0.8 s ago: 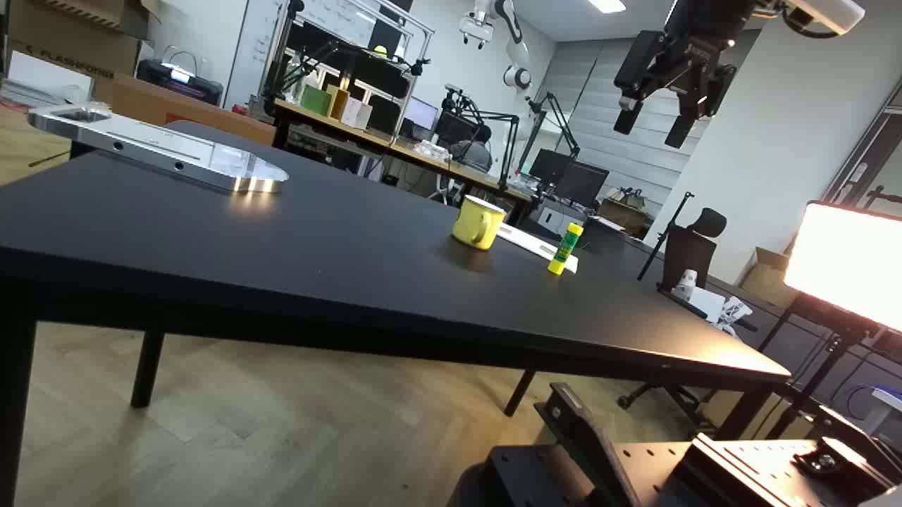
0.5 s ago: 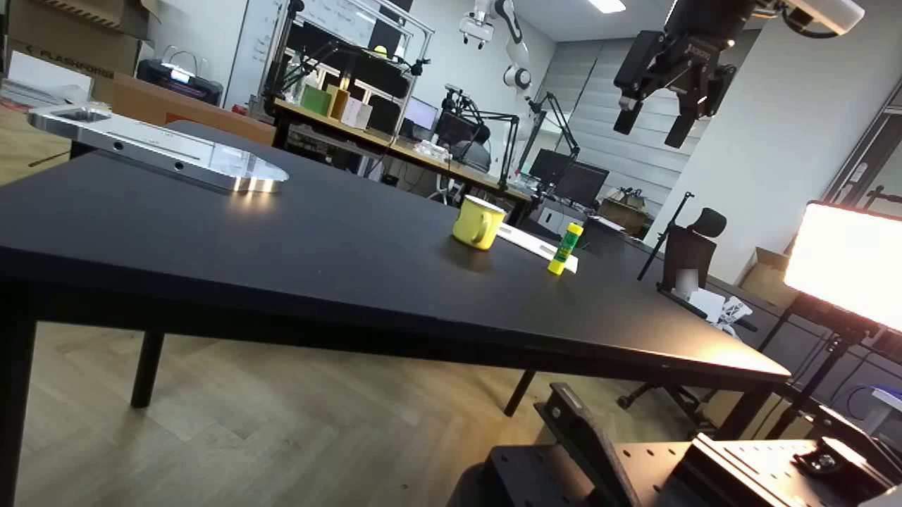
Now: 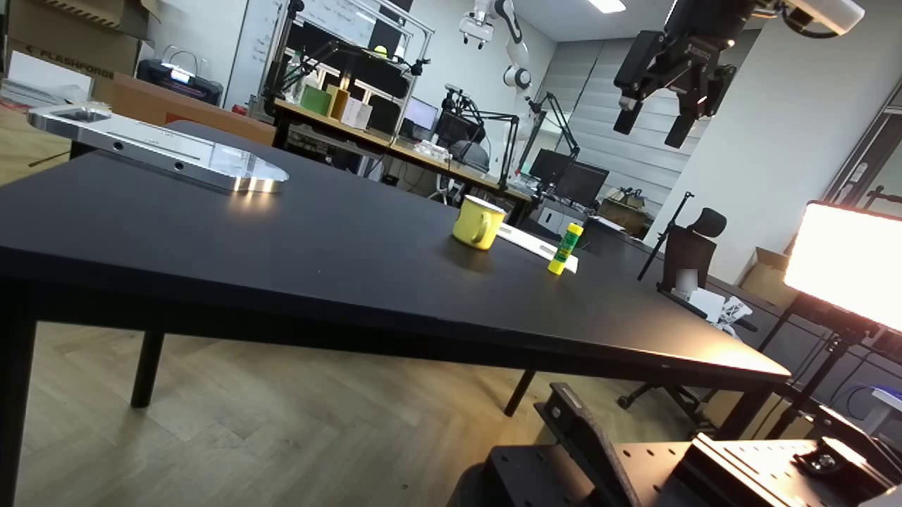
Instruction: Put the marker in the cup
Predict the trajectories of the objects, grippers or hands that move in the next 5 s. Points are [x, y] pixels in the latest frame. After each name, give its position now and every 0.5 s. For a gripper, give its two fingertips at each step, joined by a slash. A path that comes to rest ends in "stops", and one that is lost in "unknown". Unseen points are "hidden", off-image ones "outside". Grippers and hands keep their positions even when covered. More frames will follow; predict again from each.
green and yellow marker: [565, 249] [565, 249] [565, 249] [565, 249] [565, 249] [565, 249] [565, 249] [565, 249] [563, 246] [558, 240] [544, 206]
gripper: [668, 144]/[622, 132] [651, 144]/[610, 132] [624, 169]/[588, 159] [604, 191]/[570, 179] [586, 213]/[552, 201] [579, 222]/[544, 210] [586, 226]/[551, 214] [588, 233]/[552, 222] [577, 238]/[552, 230] [570, 235]/[557, 231] [554, 196]/[541, 191]

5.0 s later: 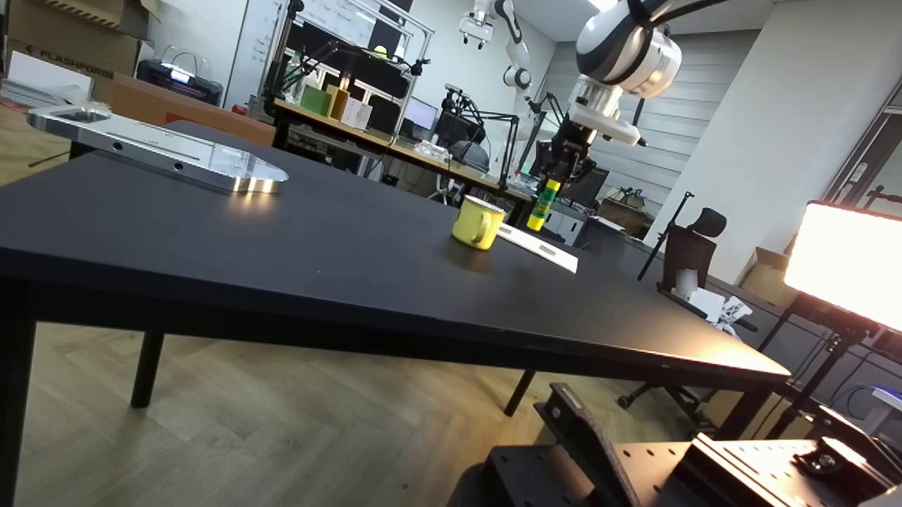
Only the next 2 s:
green and yellow marker: [544, 206] [517, 163] [495, 162] [491, 189] [488, 213]
gripper: [554, 196]/[541, 191] [527, 152]/[515, 147] [504, 150]/[491, 144] [500, 170]/[487, 165] [501, 197]/[483, 191]

